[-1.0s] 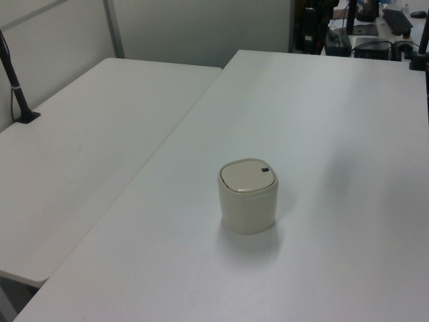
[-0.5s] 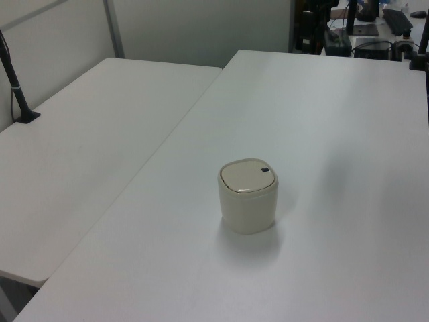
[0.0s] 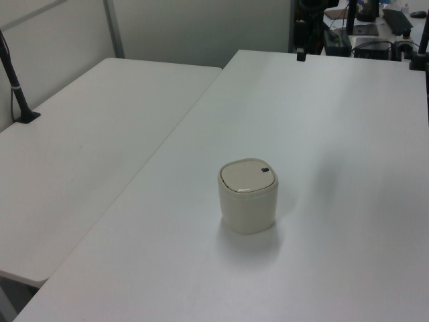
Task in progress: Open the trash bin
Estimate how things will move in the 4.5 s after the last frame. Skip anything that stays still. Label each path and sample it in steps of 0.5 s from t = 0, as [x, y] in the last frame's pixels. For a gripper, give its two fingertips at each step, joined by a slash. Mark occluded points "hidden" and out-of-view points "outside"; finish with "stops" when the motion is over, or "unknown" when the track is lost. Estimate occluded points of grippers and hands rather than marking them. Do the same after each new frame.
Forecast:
gripper: [313, 50]/[302, 61] [312, 51]/[301, 62] [311, 51]/[300, 63] [301, 56]/[300, 69] [288, 87]/[296, 101] [274, 118]/[277, 121] [268, 154]/[268, 154] [260, 170]/[260, 170] [260, 139]/[260, 139] [312, 55]/[315, 61]

